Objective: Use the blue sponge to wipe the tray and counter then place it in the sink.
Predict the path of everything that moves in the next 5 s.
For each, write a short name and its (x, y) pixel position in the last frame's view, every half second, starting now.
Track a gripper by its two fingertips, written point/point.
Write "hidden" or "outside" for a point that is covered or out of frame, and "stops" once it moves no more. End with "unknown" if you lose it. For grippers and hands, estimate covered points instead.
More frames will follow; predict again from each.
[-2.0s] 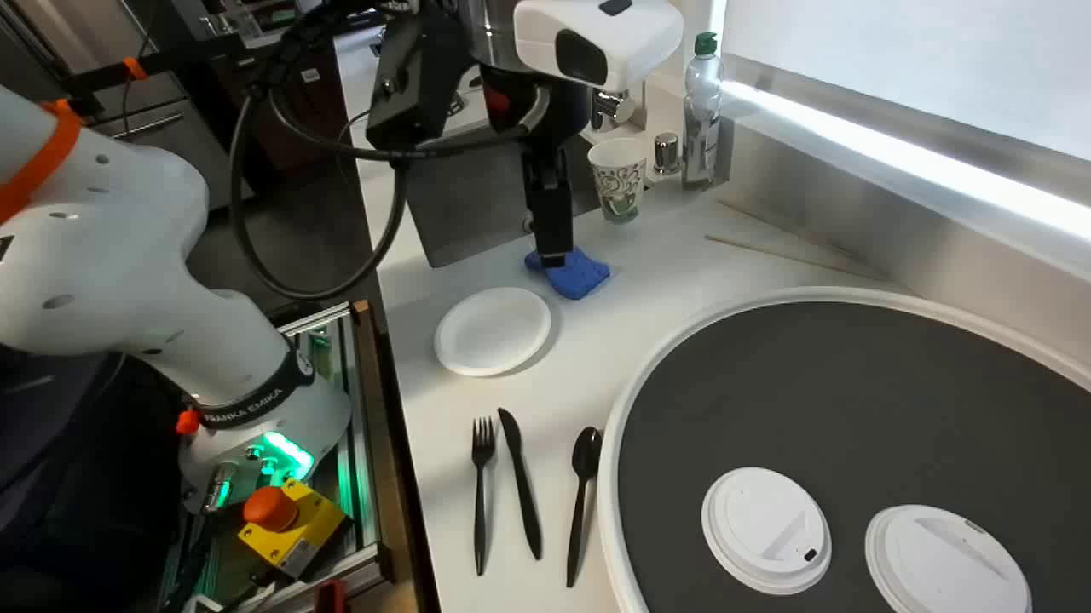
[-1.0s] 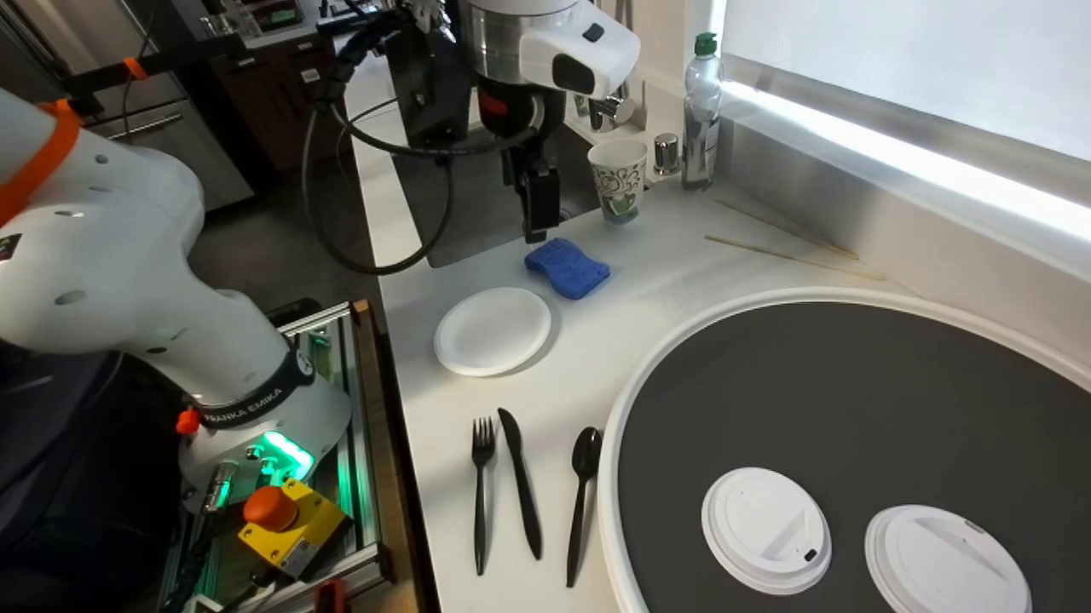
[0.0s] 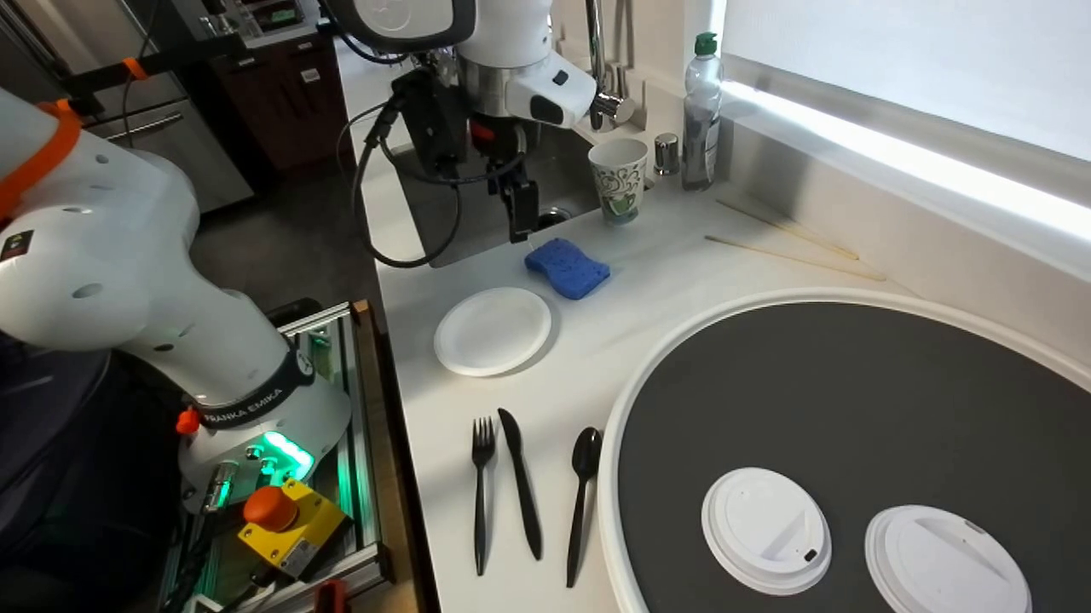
blue sponge: (568, 267) (568, 267) (568, 267) (568, 267) (568, 267) (568, 267) (569, 267) (575, 267) (587, 262) stops
gripper: (518, 239)/(496, 195) (540, 240)/(533, 199) (542, 256)/(541, 216) (537, 265)/(544, 226) (531, 268)/(547, 229) (539, 269)/(562, 231) (552, 274)/(577, 235) (565, 277)/(583, 249) (584, 264)/(588, 258) (588, 261)/(588, 261) (602, 252)/(602, 252)

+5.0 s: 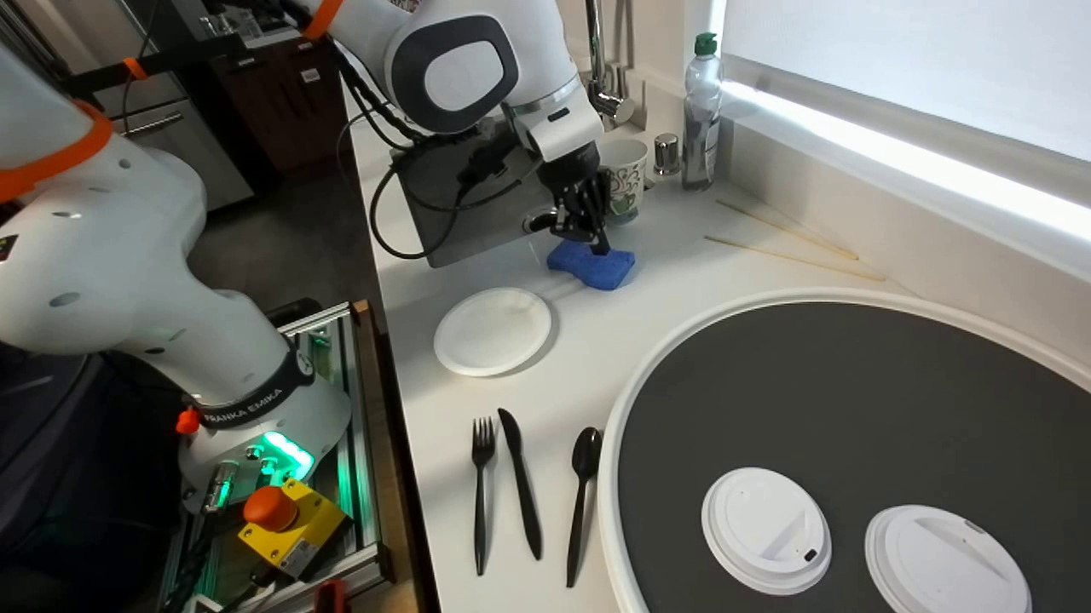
blue sponge: (592, 262) (592, 262) (592, 262) (592, 262) (592, 262) (595, 260) (607, 258) (625, 261) (661, 273) (686, 295) (687, 312)
gripper: (602, 252)/(602, 252) (591, 257)/(602, 235) (578, 266)/(597, 224) (574, 275)/(593, 235) (576, 278)/(594, 238) (583, 274)/(595, 248) (592, 260)/(596, 251) (607, 263)/(611, 256) (652, 279)/(657, 270) (673, 298)/(679, 288) (671, 313)/(676, 303)

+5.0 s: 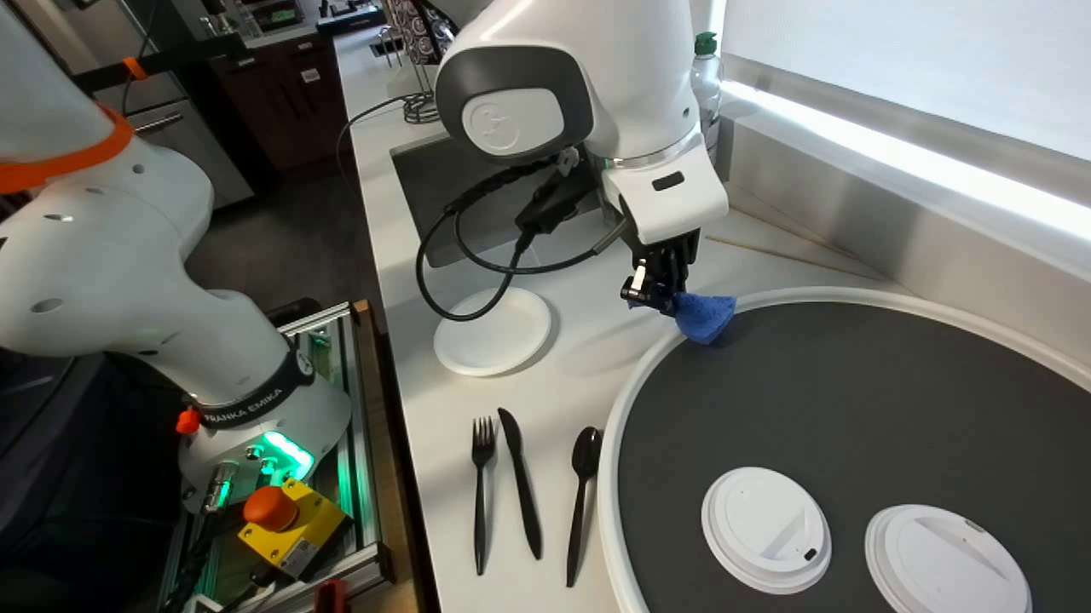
blue sponge: (687, 312) (716, 299) (747, 291) (760, 286) (733, 291) (704, 305) (677, 332) (652, 363) (627, 394) (623, 410) (645, 398)
gripper: (671, 313)/(676, 303) (699, 302)/(704, 292) (730, 294)/(734, 284) (745, 289)/(750, 280) (715, 294)/(721, 285) (687, 305)/(693, 295) (655, 328)/(662, 318) (636, 362)/(645, 351) (606, 390)/(616, 379) (595, 409)/(606, 398) (628, 395)/(638, 385)

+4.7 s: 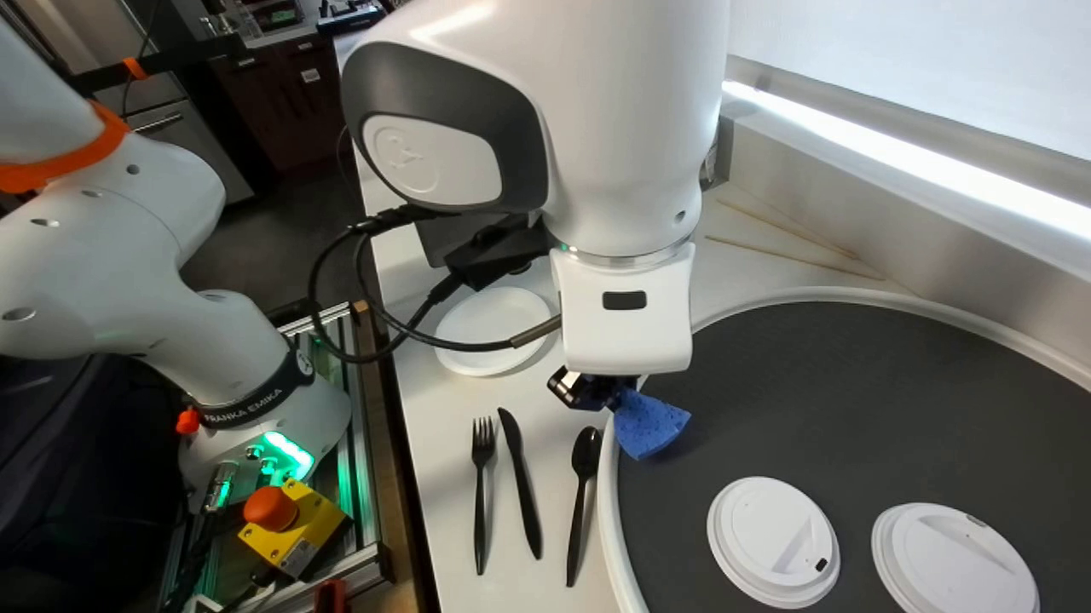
blue sponge: (632, 410) (656, 386) (681, 379) (705, 375) (721, 402) (736, 378) (751, 354) (735, 359) (719, 366) (721, 347) (745, 326)
white cup lid: (772, 541) (761, 519) (758, 513) (756, 508) (762, 521) (756, 506) (751, 491) (756, 507) (761, 522) (756, 512) (749, 490)
white cup lid: (955, 570) (942, 572) (938, 573) (935, 574) (944, 576) (933, 574) (922, 572) (933, 572) (942, 572) (935, 572) (919, 571)
gripper: (612, 404)/(623, 394) (639, 382)/(650, 372) (667, 360)/(677, 350) (688, 367)/(698, 357) (705, 391)/(716, 381) (725, 378)/(736, 368) (737, 350)/(747, 339) (716, 349)/(725, 339) (700, 363)/(709, 352) (701, 347)/(709, 337) (726, 327)/(733, 316)

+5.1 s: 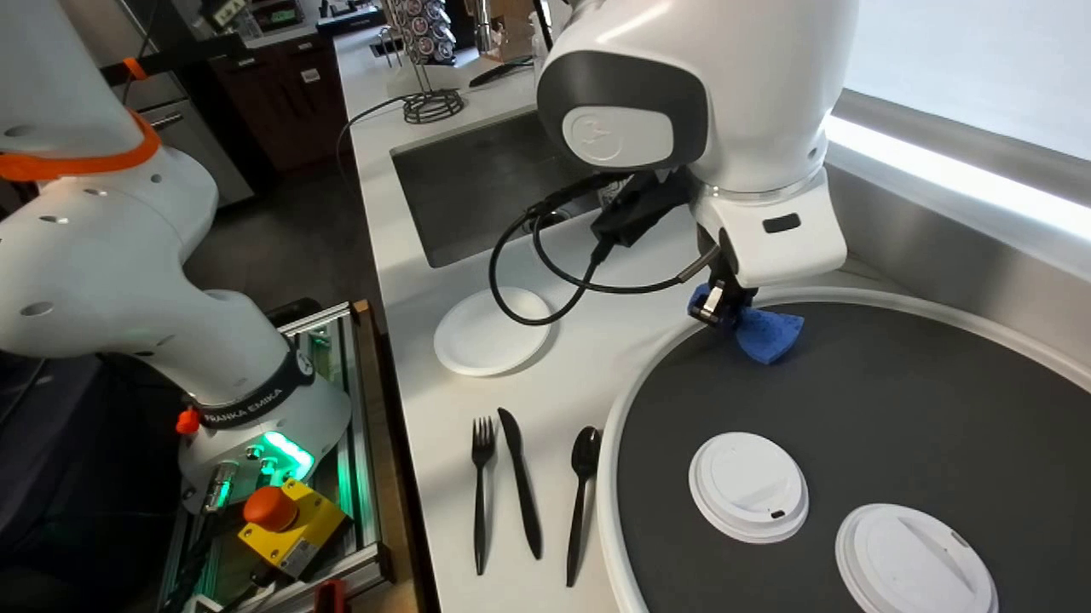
blue sponge: (748, 324) (740, 324) (731, 325) (706, 335) (614, 365) (558, 363) (556, 357) (574, 338) (608, 318) (646, 299) (682, 283)
gripper: (730, 325)/(737, 314) (743, 319)/(750, 308) (717, 320)/(723, 310) (695, 336)/(702, 325) (590, 364)/(600, 352) (540, 364)/(549, 353) (541, 362)/(549, 352) (558, 336)/(564, 327) (592, 321)/(598, 311) (633, 300)/(638, 291) (669, 286)/(674, 276)

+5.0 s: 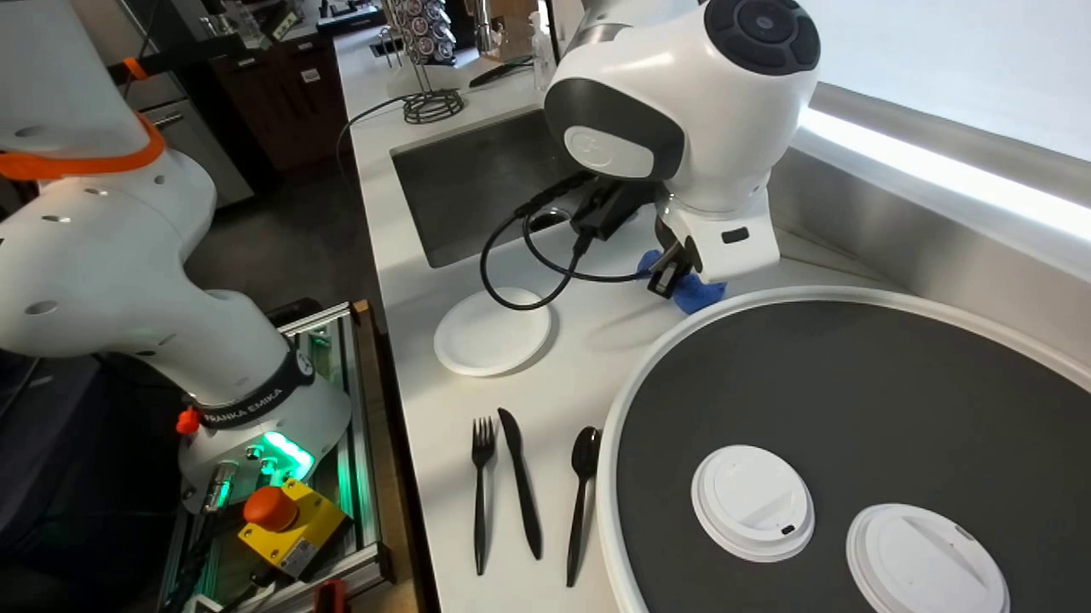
blue sponge: (682, 283) (730, 274) (755, 272) (712, 284) (669, 296) (637, 313) (615, 323) (602, 291) (590, 261) (567, 228) (508, 180)
white cup lid: (752, 502) (752, 502) (752, 501) (767, 529) (782, 556) (804, 579) (822, 594) (830, 600) stops
white cup lid: (929, 570) (929, 570) (927, 570) (944, 569) (961, 567) (972, 560) (979, 553) stops
gripper: (669, 286)/(674, 276) (715, 278)/(721, 268) (741, 275)/(747, 266) (715, 283)/(720, 273) (654, 300)/(660, 291) (622, 316)/(628, 307) (599, 330)/(606, 321) (592, 290)/(597, 281) (579, 264)/(583, 255) (560, 233)/(563, 225) (500, 189)/(499, 181)

